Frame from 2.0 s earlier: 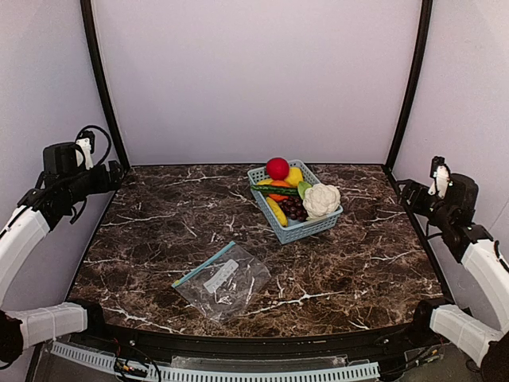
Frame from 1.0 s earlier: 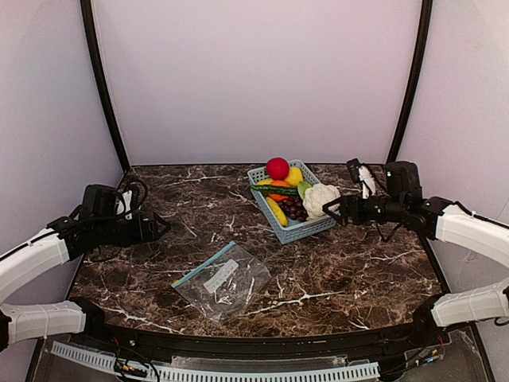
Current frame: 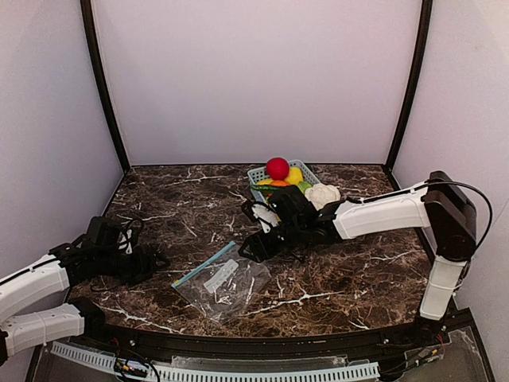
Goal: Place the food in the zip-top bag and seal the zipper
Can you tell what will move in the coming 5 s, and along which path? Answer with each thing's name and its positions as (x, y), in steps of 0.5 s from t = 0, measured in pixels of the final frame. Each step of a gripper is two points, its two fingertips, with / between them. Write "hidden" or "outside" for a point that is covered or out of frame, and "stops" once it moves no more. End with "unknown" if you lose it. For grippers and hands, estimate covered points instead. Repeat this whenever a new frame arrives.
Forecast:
clear zip-top bag: (222, 281) (220, 282) (231, 287) (231, 287) (231, 287) (232, 287) (233, 287) (238, 272) (246, 264) (257, 266) (261, 276)
left gripper: (169, 260)/(162, 269) (169, 264)/(163, 270) (173, 261)/(166, 268) (186, 266)/(179, 274) (189, 272)/(185, 278) (193, 277)/(190, 281) (193, 272)/(191, 276) (203, 244)/(202, 248) (224, 230)/(222, 234) (242, 231)/(239, 235) (248, 239)/(245, 244)
right gripper: (239, 251)/(248, 259) (238, 263)/(243, 267) (259, 278)/(265, 282) (259, 271)/(265, 275) (259, 271)/(265, 275) (259, 278)/(265, 282) (259, 278)/(265, 282) (262, 254)/(266, 259) (266, 224)/(269, 231) (263, 209)/(266, 217) (256, 221)/(261, 228)

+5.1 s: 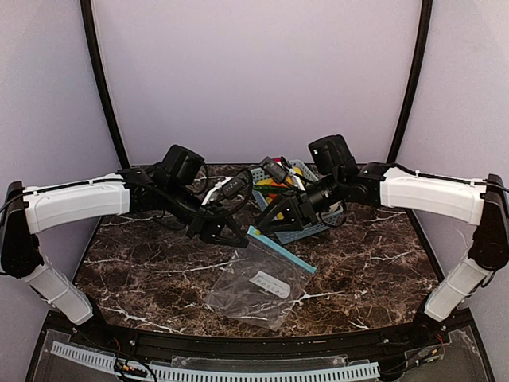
clear zip-top bag: (262, 279) (260, 278) (265, 277) (268, 276) (268, 277) (269, 277) (268, 277) (266, 272) (262, 262) (254, 251) (248, 244)
left gripper: (249, 242)/(247, 247) (249, 242)/(247, 247) (250, 242)/(248, 246) (251, 242)/(248, 247) (254, 240)/(251, 245) (254, 239)/(252, 243) (253, 238)/(250, 242) (250, 234)/(248, 238) (244, 224)/(243, 228) (235, 213)/(234, 216) (227, 205)/(225, 208)
right gripper: (254, 224)/(260, 232) (257, 231)/(261, 237) (257, 231)/(261, 235) (256, 231)/(260, 235) (254, 233)/(258, 238) (254, 233)/(257, 238) (255, 233)/(258, 237) (257, 233)/(260, 237) (258, 230)/(261, 234) (261, 228)/(264, 233) (265, 229)/(268, 233)

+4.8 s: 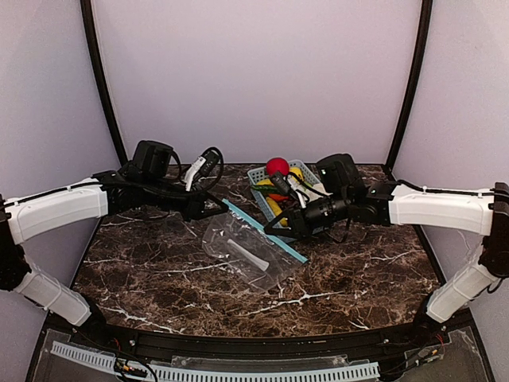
clear zip-top bag: (250, 246) (245, 239) (240, 233) (235, 228) (244, 236) (260, 261) stops
left gripper: (229, 207)/(227, 210) (222, 200)/(221, 203) (216, 194)/(214, 197) (211, 189)/(209, 193) (222, 199)/(220, 202) (238, 228)/(236, 232) stops
right gripper: (263, 229)/(266, 233) (267, 230)/(270, 234) (271, 230)/(275, 234) (276, 230)/(279, 234) (276, 235)/(279, 239) (274, 229)/(278, 233) (268, 232)/(272, 239) (263, 239)/(268, 243) (260, 243)/(265, 248) (256, 245)/(260, 249) (254, 244)/(258, 250)

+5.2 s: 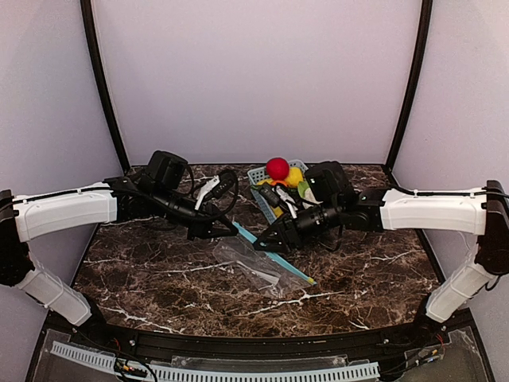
clear zip-top bag: (260, 263) (260, 263) (260, 263) (260, 263) (266, 251) (268, 239) (263, 236) (255, 234) stops
left gripper: (239, 231)/(237, 234) (239, 231)/(237, 234) (239, 230)/(237, 234) (239, 230)/(237, 233) (234, 219)/(232, 223) (236, 206)/(234, 210) (244, 202)/(242, 207) (245, 207)/(243, 211) (242, 213)/(240, 216) (242, 216)/(240, 219) (239, 219)/(238, 222)
right gripper: (253, 244)/(257, 250) (256, 236)/(260, 241) (257, 238)/(262, 243) (259, 240)/(264, 246) (265, 229)/(270, 234) (264, 219)/(269, 225) (255, 216)/(260, 223) (245, 213)/(249, 221) (243, 213)/(247, 219) (242, 216)/(245, 222) (242, 216)/(245, 223)

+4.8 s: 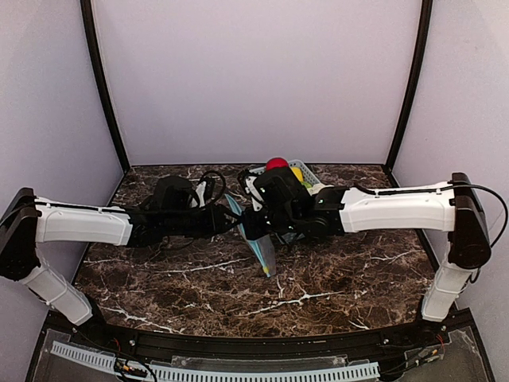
clear zip-top bag: (254, 236) (252, 236) (245, 235) (243, 232) (241, 232) (245, 232) (250, 230) (252, 229) (247, 230) (235, 226) (222, 221)
left gripper: (242, 218)/(240, 221) (234, 220)/(232, 223) (226, 217)/(224, 220) (231, 214)/(230, 217) (223, 217)/(222, 220) (220, 220)/(219, 223) (232, 218)/(231, 221) (242, 223)/(241, 227) (231, 227)/(229, 230) (221, 212)/(219, 216) (213, 209)/(211, 213)
right gripper: (241, 217)/(244, 224) (245, 213)/(248, 222) (249, 214)/(253, 222) (241, 223)/(245, 232) (251, 225)/(255, 233) (262, 219)/(265, 227) (256, 215)/(259, 224) (251, 213)/(254, 221) (256, 208)/(259, 217) (252, 207)/(258, 216) (267, 203)/(280, 213)

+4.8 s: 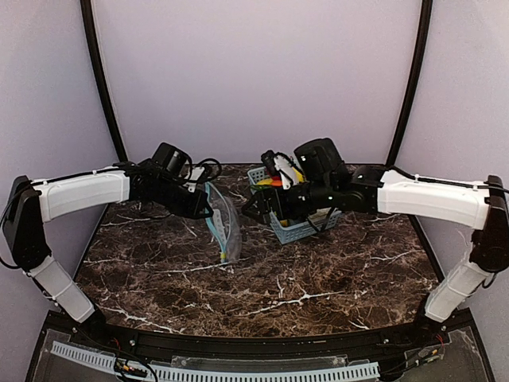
clear zip-top bag: (224, 224) (220, 218) (219, 222) (219, 224) (219, 223) (219, 222) (219, 222) (220, 218) (233, 223) (242, 221) (245, 220)
white cauliflower with green leaves: (320, 201) (319, 201) (318, 201) (315, 201) (311, 202) (310, 202) (311, 199) (319, 173) (289, 192) (256, 219) (256, 219)
left gripper: (213, 212)/(212, 216) (211, 205)/(210, 209) (210, 209)/(208, 213) (209, 211)/(208, 215) (209, 211)/(208, 215) (209, 211)/(208, 215) (210, 210)/(208, 214) (213, 205)/(212, 209) (234, 211)/(233, 214) (237, 204)/(235, 208) (240, 204)/(239, 208)
right gripper: (242, 209)/(257, 220) (309, 193)/(319, 202) (314, 192)/(324, 201) (314, 191)/(325, 199) (309, 192)/(321, 200) (307, 195)/(319, 204) (310, 194)/(321, 200) (321, 168)/(329, 174) (292, 188)/(301, 195) (257, 213)/(266, 220) (256, 214)/(265, 220)

